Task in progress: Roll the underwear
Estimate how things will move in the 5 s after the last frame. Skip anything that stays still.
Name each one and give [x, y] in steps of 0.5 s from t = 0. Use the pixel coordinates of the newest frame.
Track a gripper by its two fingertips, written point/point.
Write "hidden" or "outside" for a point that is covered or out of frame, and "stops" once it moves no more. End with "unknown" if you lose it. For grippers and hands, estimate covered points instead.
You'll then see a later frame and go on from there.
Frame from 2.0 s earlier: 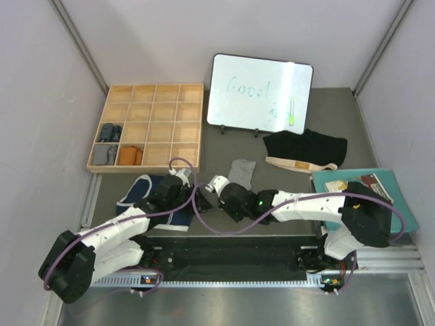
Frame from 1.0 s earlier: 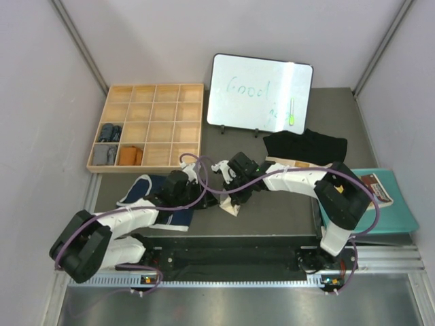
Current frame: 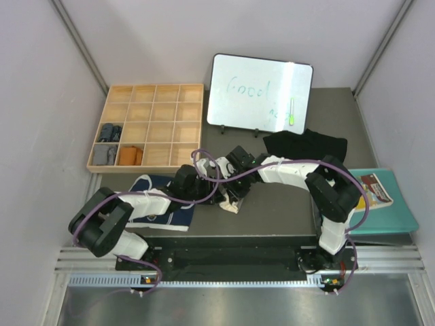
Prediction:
grey underwear with cream waistband: [237, 185] [237, 185] [237, 185] [237, 185] [237, 184] [237, 182] [237, 186] [234, 195] [232, 198] stops
robot's left gripper: [217, 198]/[225, 198] [219, 196]/[226, 196] [220, 195]/[224, 195] [220, 195]/[223, 195] [216, 195]/[226, 193] [224, 192]/[225, 192] [223, 199]/[223, 199] [217, 212]/[217, 212] [216, 214]/[216, 214] stops
robot's right gripper: [231, 202]/[232, 201] [233, 201]/[245, 191] [239, 205]/[255, 199] [236, 201]/[245, 200] [239, 198]/[239, 198] [238, 197]/[239, 197] [230, 215]/[243, 206] [223, 229]/[234, 216] [219, 227]/[224, 219] [217, 225]/[222, 218] [217, 221]/[217, 221]

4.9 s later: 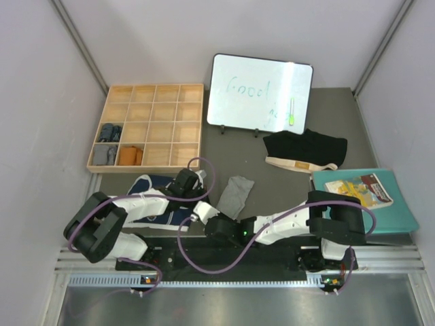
grey underwear with cream waistband: [232, 199] [233, 199] [234, 197] [235, 195] [236, 193] stops
robot's left gripper: [216, 215]/[216, 215] [206, 209]/[218, 206] [210, 204]/[220, 204] [218, 202]/[226, 204] [221, 203]/[226, 204] [224, 200]/[225, 200] [226, 199]/[226, 199] [226, 199]/[226, 199] [225, 200]/[227, 200] [218, 199]/[228, 198] [227, 195]/[228, 195]
robot's right gripper: [217, 221]/[217, 221] [219, 220]/[219, 219] [223, 211]/[223, 211] [226, 208]/[227, 208] [228, 206]/[228, 206] [226, 205]/[230, 203] [234, 197]/[246, 194] [236, 203]/[249, 205] [241, 202]/[243, 202] stops

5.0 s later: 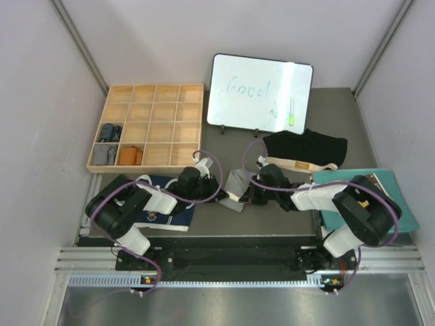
grey underwear with cream waistband: [237, 190] [234, 196] [233, 201] [232, 204] [230, 204] [229, 205] [229, 206] [230, 205] [230, 204] stops
robot's left gripper: [227, 195]/[228, 195] [224, 202]/[224, 202] [220, 211]/[220, 211] [220, 212]/[220, 212] [216, 214]/[219, 213] [208, 201]/[217, 200] [219, 201]/[226, 202] [220, 204]/[227, 206] [220, 206]/[226, 207] [222, 205]/[222, 205] [223, 204]/[223, 204]
robot's right gripper: [241, 201]/[241, 201] [234, 202]/[249, 196] [219, 228]/[230, 213] [222, 226]/[227, 218] [224, 222]/[224, 222] [224, 222]/[225, 221] [226, 218]/[226, 218] [229, 215]/[229, 215] [230, 210]/[230, 210] [228, 205]/[235, 202] [237, 207]/[248, 208]

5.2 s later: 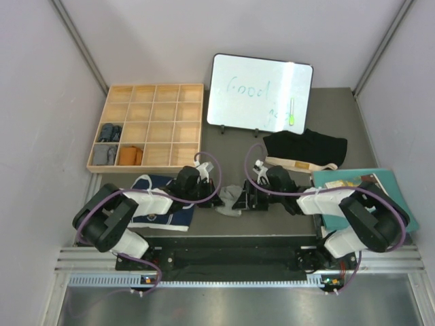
grey underwear with cream waistband: [231, 200] [232, 201] [232, 201] [231, 201] [231, 203] [232, 204] [232, 206] [230, 209] [229, 212] [230, 210] [231, 206]
robot's left gripper: [223, 204]/[223, 204] [218, 203]/[226, 203] [211, 200]/[223, 201] [221, 201]/[222, 201] [221, 205]/[221, 205] [222, 208]/[222, 208] [222, 208]/[222, 208] [218, 209]/[224, 208] [209, 203]/[215, 203] [216, 206]/[221, 207] [221, 205]/[225, 206]
robot's right gripper: [233, 208]/[244, 209] [238, 210]/[238, 210] [239, 210]/[239, 210] [239, 210]/[239, 210] [233, 207]/[244, 202] [227, 226]/[235, 214] [229, 220]/[234, 214] [230, 217]/[230, 217] [230, 221]/[230, 220] [234, 215]/[234, 214] [236, 211]/[236, 211]

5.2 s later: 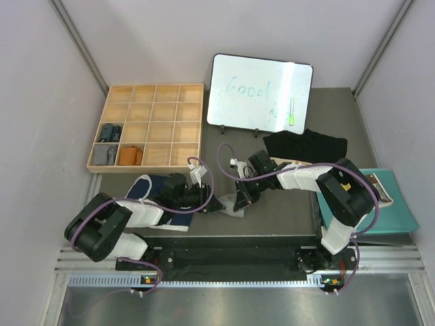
grey underwear with cream waistband: [232, 205] [232, 204] [232, 202] [234, 201] [234, 201] [237, 200] [241, 199] [221, 174] [201, 154] [183, 149] hidden
robot's left gripper: [221, 206]/[225, 207] [221, 204]/[226, 205] [227, 199]/[227, 199] [228, 199]/[228, 199] [228, 199]/[228, 199] [228, 199]/[228, 199] [213, 193]/[226, 193] [177, 166]/[199, 164] [152, 163]/[177, 160] stops
robot's right gripper: [235, 209]/[235, 209] [233, 208]/[233, 208] [230, 205]/[235, 203] [237, 196]/[251, 190] [233, 195]/[244, 190] [234, 199]/[236, 198] [243, 196]/[243, 196] [241, 177]/[241, 177] [200, 152]/[200, 152] [185, 149]/[185, 149] [185, 158]/[185, 158]

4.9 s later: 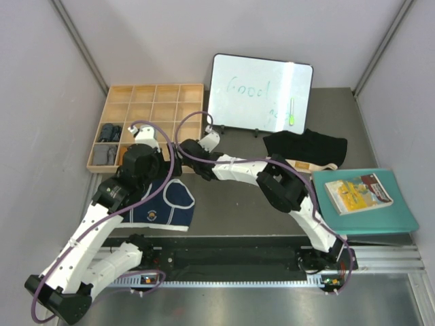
navy underwear with white trim: [157, 203] [157, 203] [157, 203] [157, 203] [157, 203] [157, 203] [157, 203] [157, 203] [157, 203] [172, 202] [211, 200]
robot's left gripper: [155, 162]/[180, 160] [154, 162]/[179, 160] [153, 162]/[178, 160] [152, 161]/[177, 159] [146, 158]/[171, 154] [149, 160]/[173, 156] [149, 160]/[173, 156] [150, 160]/[174, 156] [150, 160]/[174, 156] [155, 160]/[179, 157] [191, 169]/[212, 169]
robot's right gripper: [185, 157]/[186, 157] [182, 157]/[182, 157] [178, 153]/[186, 157] [181, 152]/[193, 156] [202, 163]/[214, 167] [187, 200]/[197, 200] [187, 204]/[195, 204] [194, 205]/[196, 205] [190, 205]/[192, 205] [211, 200]/[211, 200] [263, 200]/[263, 200]

